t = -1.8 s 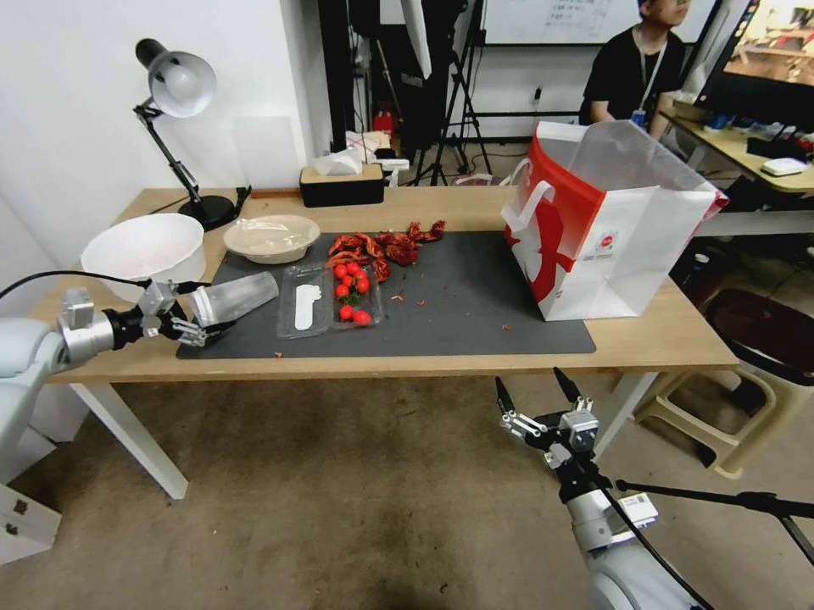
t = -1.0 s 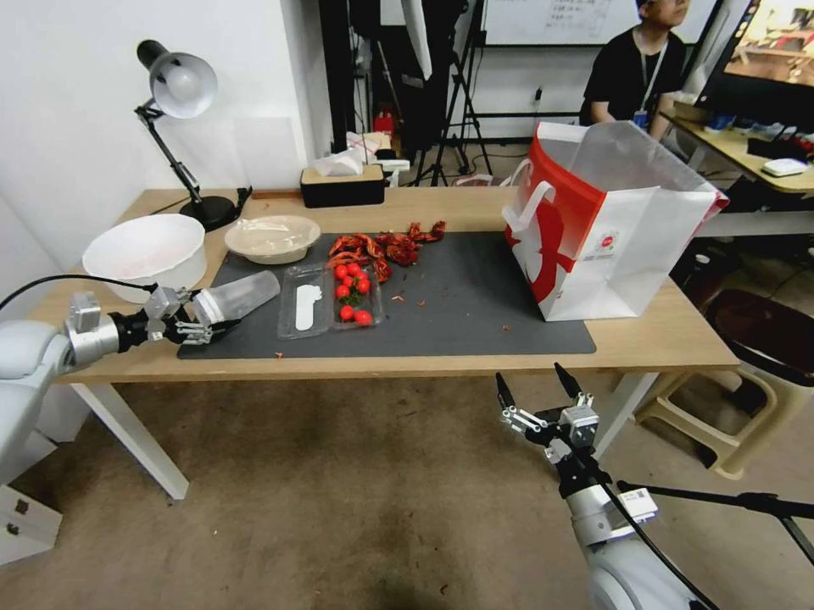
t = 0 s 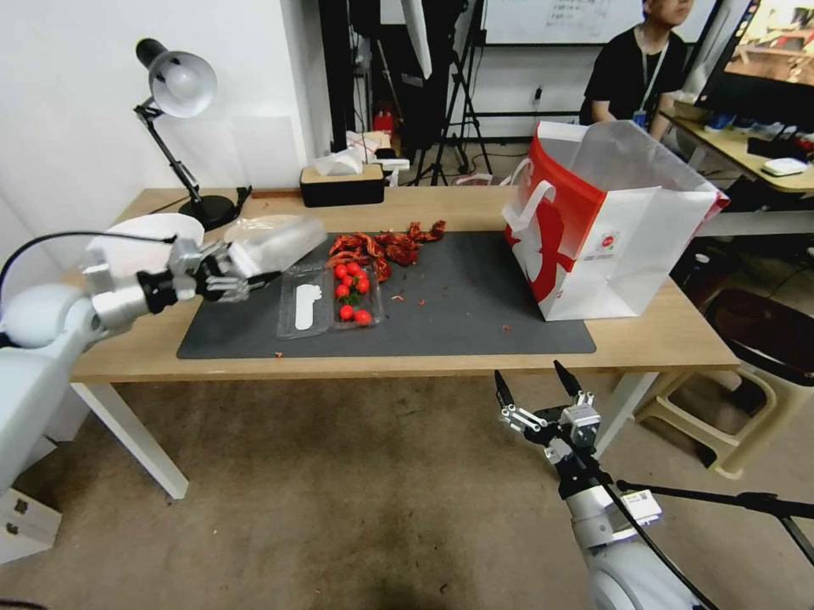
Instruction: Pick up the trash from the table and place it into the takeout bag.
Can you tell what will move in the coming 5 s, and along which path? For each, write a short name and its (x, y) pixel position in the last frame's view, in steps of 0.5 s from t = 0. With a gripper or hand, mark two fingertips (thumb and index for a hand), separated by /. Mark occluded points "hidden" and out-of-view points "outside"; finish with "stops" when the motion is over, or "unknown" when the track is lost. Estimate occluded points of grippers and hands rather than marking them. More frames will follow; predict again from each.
clear plastic cup: (277, 248) (377, 188) (476, 129) (586, 76) (617, 123) (612, 141) hidden hidden hidden hidden hidden
robot's left gripper: (265, 242)/(281, 270) (357, 177)/(372, 203) (459, 129)/(474, 154) (557, 82)/(575, 108) (597, 117)/(619, 142) (590, 139)/(612, 166) (589, 126)/(619, 166) (596, 104)/(633, 141) (442, 123)/(496, 138) (401, 142)/(457, 156) (345, 186)/(400, 196)

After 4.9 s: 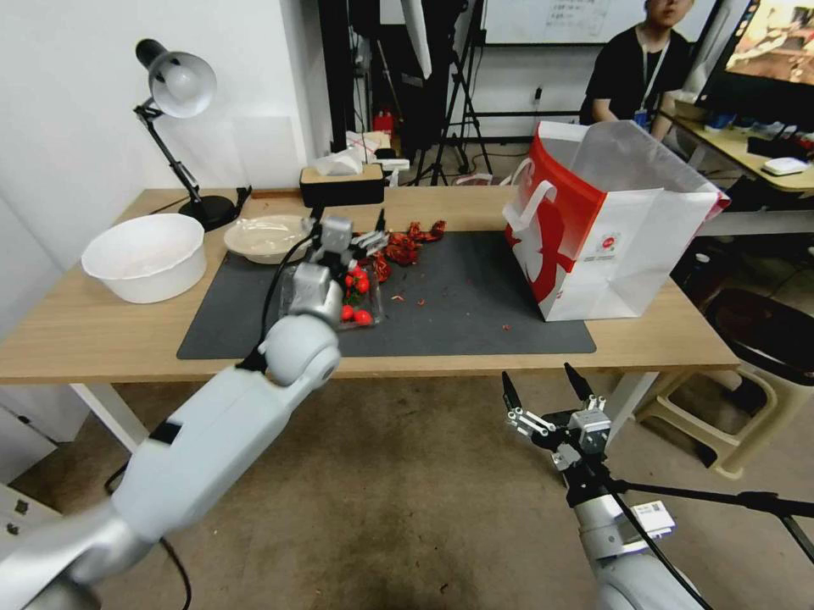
beige oval takeout bowl: (271, 238) (271, 238) (271, 238) (271, 238) (271, 238) (271, 238) (271, 238) (271, 238) (272, 235) (274, 229) (277, 222)
human hand on the left: outside outside outside outside outside (621, 41)/(631, 28) (642, 81)/(651, 80) (657, 88)/(666, 88) (656, 56)/(667, 47) (660, 64)/(671, 59) (663, 72)/(675, 71)
human hand on the right: outside outside outside outside outside (655, 102)/(651, 111) (670, 65)/(677, 59) (668, 66)/(672, 58) (649, 104)/(640, 109) (654, 92)/(655, 91) (658, 79)/(669, 73)
robot's left gripper: (368, 166)/(423, 179) (272, 250)/(331, 258) (228, 333)/(290, 333) (215, 372)/(278, 369) (217, 381)/(279, 376) (226, 369)/(287, 366) (247, 286)/(286, 262) (255, 271)/(280, 235) (265, 271)/(288, 236) (278, 265)/(288, 248) (278, 250)/(278, 250)
robot's right gripper: (565, 363)/(505, 372) (568, 371)/(508, 379) (572, 384)/(512, 390) (577, 387)/(515, 392) (576, 385)/(515, 390) (574, 381)/(513, 387) (568, 384)/(507, 390) (566, 389)/(505, 394) (567, 390)/(506, 395) stops

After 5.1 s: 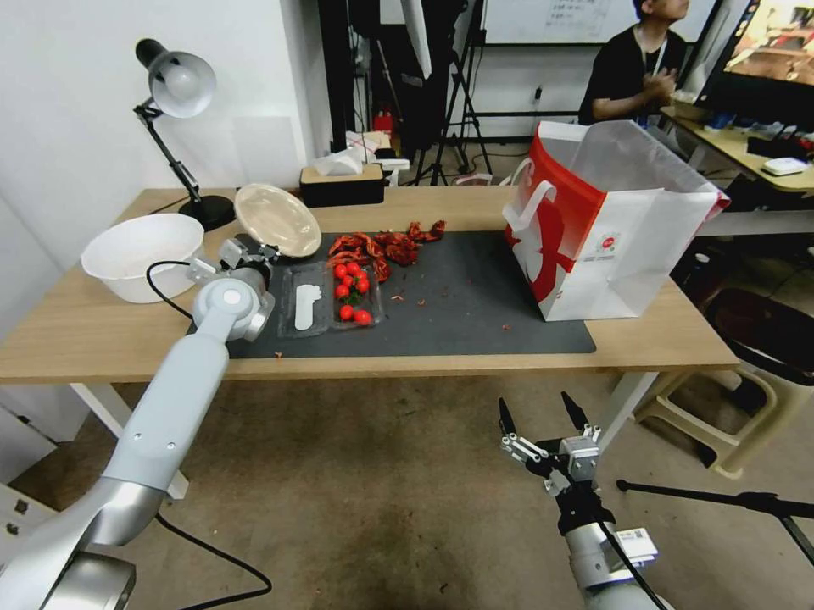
beige oval takeout bowl: (277, 221) (300, 176) (360, 113) (478, 64) (577, 58) (632, 88) (649, 130) hidden hidden hidden hidden
human hand on the left: (664, 74)/(675, 74) (666, 66)/(680, 57) (664, 75)/(677, 70) (670, 76)/(682, 77) (667, 91)/(677, 97) outside outside (666, 84)/(677, 86) (654, 89)/(665, 91) (663, 86)/(675, 88) (667, 81)/(678, 82)
human hand on the right: (659, 76)/(672, 70) (655, 87)/(652, 90) (665, 78)/(669, 73) (671, 73)/(682, 65) (668, 67)/(677, 57) outside outside (664, 82)/(674, 77) (663, 75)/(675, 66) (661, 81)/(672, 79) (661, 81)/(673, 78)
robot's left gripper: (277, 248)/(277, 248) (285, 205)/(285, 205) (354, 163)/(354, 163) (454, 106)/(454, 106) (543, 80)/(543, 80) (588, 93)/(588, 93) (595, 137)/(595, 137) (584, 120)/(593, 146) (462, 91)/(508, 123) (371, 145)/(424, 166) (280, 214)/(336, 227)

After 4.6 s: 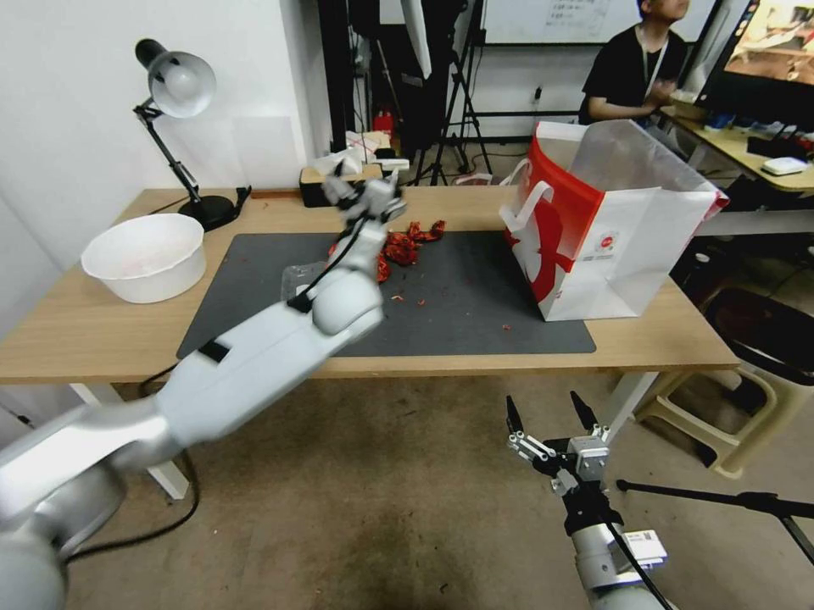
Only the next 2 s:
human hand on the left: (665, 85)/(677, 88) (667, 80)/(679, 80) (669, 75)/(681, 73) (669, 78)/(682, 79) (660, 73)/(669, 70)
human hand on the right: (660, 83)/(672, 81) (662, 80)/(674, 78) (663, 78)/(676, 74) (663, 80)/(675, 75) (655, 96)/(650, 100)
robot's left gripper: (347, 159)/(400, 178) (265, 231)/(323, 242) (207, 309)/(272, 310) (222, 380)/(286, 378) (230, 389)/(292, 385)

